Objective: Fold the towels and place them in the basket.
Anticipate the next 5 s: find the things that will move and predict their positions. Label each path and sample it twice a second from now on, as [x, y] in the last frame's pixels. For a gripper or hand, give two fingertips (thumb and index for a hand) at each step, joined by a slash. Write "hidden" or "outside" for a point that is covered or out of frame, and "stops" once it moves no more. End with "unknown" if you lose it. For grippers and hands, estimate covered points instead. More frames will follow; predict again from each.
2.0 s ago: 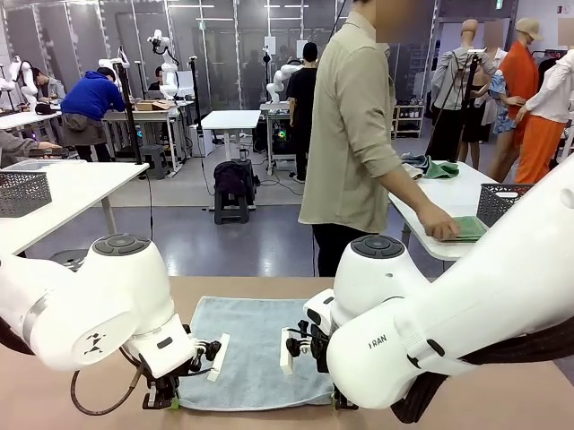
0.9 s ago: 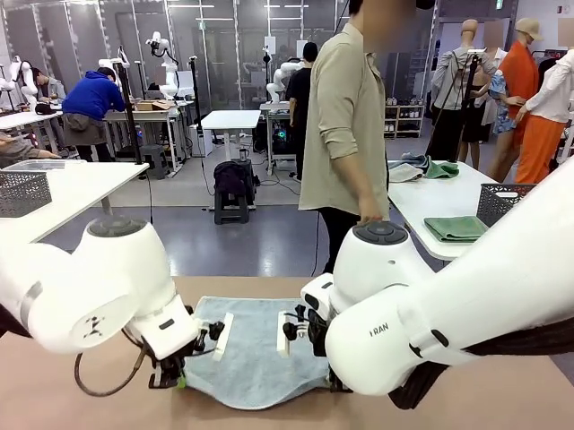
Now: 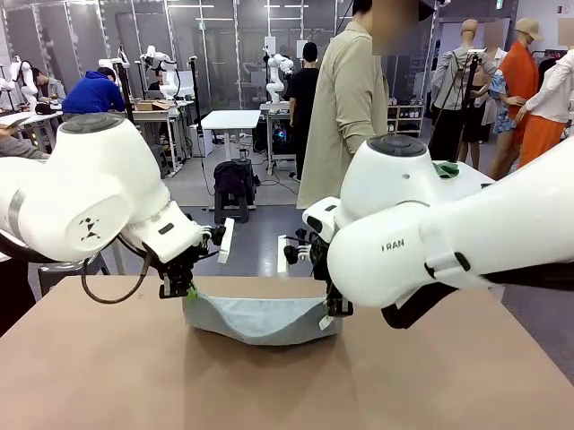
light blue towel: [262, 317] [263, 310] [263, 310] [264, 307] [266, 300] [266, 299] [266, 302] [266, 309] [266, 314] stops
hand on the left: outside outside outside outside outside outside outside [453, 130]/[460, 135] [463, 116]/[470, 121] outside [399, 168]/[397, 176]
hand on the right: outside outside outside outside outside outside outside [418, 123]/[422, 129] [436, 114]/[442, 119] outside outside
robot's left gripper: [190, 293]/[191, 291] [186, 282]/[186, 280] [186, 283]/[187, 280] [189, 277]/[190, 274] [201, 258]/[201, 255] [196, 252]/[196, 251] [198, 253]/[198, 251] [202, 268]/[202, 266] [205, 273]/[205, 272] [207, 283]/[207, 281] [205, 286]/[205, 285]
robot's right gripper: [329, 309]/[329, 312] [335, 288]/[335, 291] [335, 288]/[335, 291] [334, 284]/[334, 287] [333, 264]/[333, 266] [330, 261]/[330, 263] [329, 260]/[329, 262] [329, 279]/[328, 282] [329, 284]/[329, 286] [327, 294]/[327, 296] [329, 300]/[328, 302]

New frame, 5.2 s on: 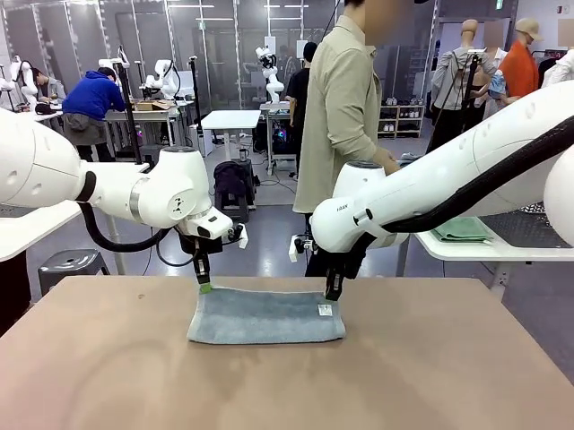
hand on the left: [399, 168]/[397, 176] [410, 161]/[412, 170] outside [454, 199]/[450, 208] [452, 201]/[448, 210] outside outside outside [407, 147]/[408, 156] [412, 154]/[410, 164] [426, 170]/[427, 179]
robot's left gripper: [206, 288]/[206, 286] [215, 280]/[213, 266] [209, 269]/[206, 249] [170, 242]/[172, 225] [155, 239]/[159, 224] [128, 231]/[140, 219] [93, 219]/[108, 211] [94, 224]/[109, 215] [94, 223]/[112, 210] [97, 217]/[114, 204] [97, 217]/[114, 204]
robot's right gripper: [329, 301]/[329, 303] [322, 288]/[321, 300] [324, 266]/[324, 290] [352, 236]/[340, 258] [387, 233]/[354, 239] [391, 266]/[354, 262] [392, 265]/[356, 263] [391, 280]/[354, 275] [381, 298]/[345, 288] [373, 306]/[338, 295] [363, 312]/[329, 303]

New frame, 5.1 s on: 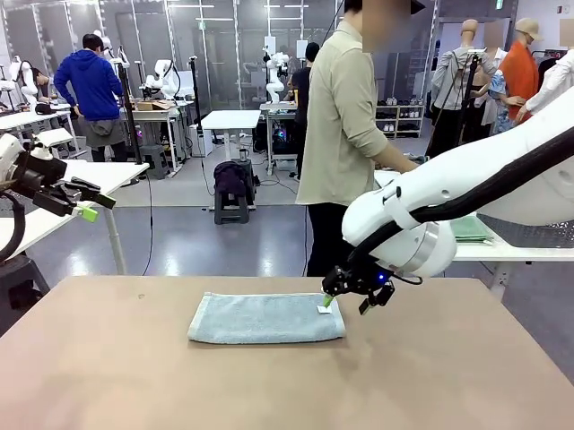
hand on the left: [429, 173]/[430, 182] outside outside outside outside outside outside [416, 157]/[413, 165] [423, 166]/[420, 175] [428, 176]/[428, 185] outside
hand on the right: outside outside outside outside outside outside outside [391, 166]/[388, 173] [401, 169]/[396, 176] outside [426, 176]/[429, 183]
robot's right gripper: [360, 313]/[326, 304] [353, 315]/[320, 304] [354, 313]/[320, 303] [354, 313]/[320, 303] [346, 318]/[312, 310] [345, 320]/[316, 314] [340, 321]/[319, 316] [340, 321]/[323, 318] [334, 320]/[329, 319] [331, 320]/[329, 319] [334, 314]/[332, 314]

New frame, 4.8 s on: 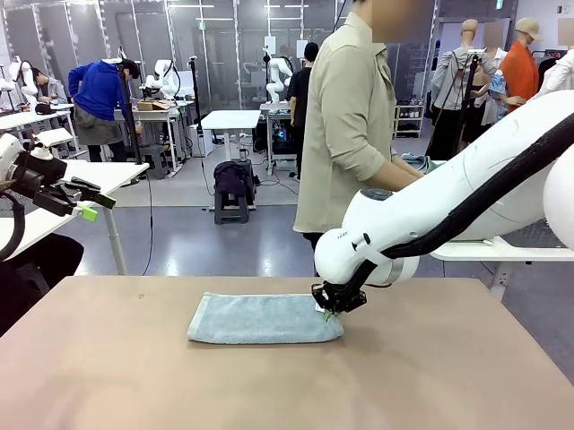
light blue towel: [266, 318] [279, 317] [292, 316] [275, 319] [265, 320] stops
hand on the left: outside outside [480, 229]/[472, 239] [474, 232]/[466, 241] [418, 239]/[411, 248] outside outside [379, 249]/[372, 257] [380, 243]/[376, 254] [380, 223]/[373, 232] [377, 214]/[368, 222]
robot's right gripper: [331, 319]/[329, 319] [348, 304]/[346, 303] [354, 295]/[352, 295] [314, 294]/[312, 294] [267, 294]/[265, 294] [252, 304]/[250, 304] [249, 304]/[240, 304] [249, 298]/[220, 295] [256, 287]/[220, 280] [321, 252]/[279, 245] [341, 249]/[298, 244]

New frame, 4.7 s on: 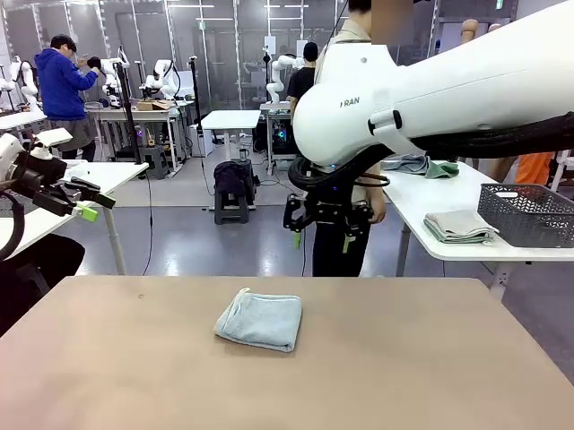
blue-gray towel: [406, 164] [404, 164] [387, 161] [392, 156] [396, 152] [400, 147] [404, 157] [410, 161] [413, 155] [399, 160] [385, 165]
hand on the left: [380, 215]/[371, 223] [374, 213]/[366, 221] [381, 199]/[373, 207] [398, 176]/[392, 184] [414, 153]/[411, 162] [430, 131]/[430, 139] [440, 132]/[439, 139] [439, 129]/[439, 136] [418, 137]/[418, 145] [404, 137]/[405, 145] [391, 137]/[393, 145]
hand on the right: outside outside outside outside outside [401, 112]/[403, 117] [404, 117]/[404, 123] [409, 123]/[410, 129] [414, 120]/[415, 126] [403, 126]/[402, 134] [392, 132]/[389, 141]
robot's right gripper: [340, 249]/[297, 244] [339, 249]/[296, 244] [339, 249]/[296, 244] [339, 249]/[296, 244] [332, 266]/[290, 260] [335, 308]/[296, 296] [326, 330]/[291, 313] [314, 331]/[280, 314] [310, 333]/[277, 318] [306, 332]/[277, 321] [297, 328]/[284, 324]

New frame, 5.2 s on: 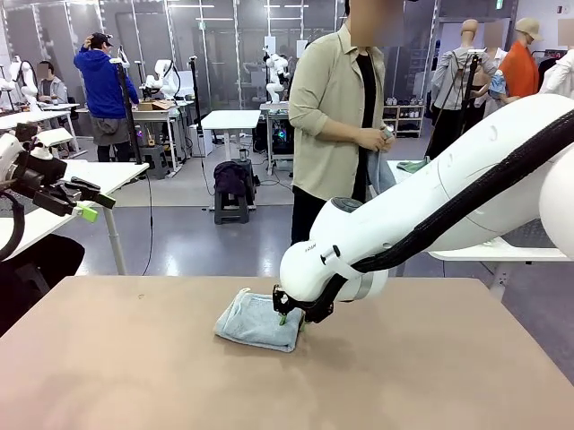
light blue towel: [261, 321] [259, 320] [259, 320] [269, 315] [315, 302] [373, 291] [412, 291] [424, 298] stops
blue-gray towel: [379, 168] [351, 173] [315, 181] [294, 188] [302, 191] [315, 194] [323, 198] [308, 200] [288, 201] [272, 203] [268, 204]
hand on the left: [386, 137]/[387, 145] [348, 142]/[347, 151] [313, 149]/[314, 158] [291, 156]/[293, 164] [300, 159]/[301, 167] [314, 161]/[316, 169] [323, 164]/[324, 172] [306, 165]/[308, 173] [282, 166]/[285, 175] [264, 168]/[266, 177] [259, 169]/[260, 178]
hand on the right: [387, 134]/[384, 144] [352, 142]/[348, 150] [319, 144]/[315, 155] [299, 147]/[294, 159] [307, 150]/[303, 163] [322, 153]/[318, 166] [331, 156]/[326, 169] [314, 157]/[309, 169] [290, 157]/[286, 170] [272, 159]/[267, 172] [266, 160]/[262, 173]
robot's right gripper: [294, 327]/[287, 324] [290, 324]/[288, 323] [290, 323]/[288, 322] [296, 317]/[294, 316] [340, 288]/[338, 287] [394, 278]/[392, 277] [438, 274]/[436, 274] [450, 282]/[440, 281] [463, 274]/[437, 274] [473, 250]/[440, 248] [497, 224]/[453, 223]

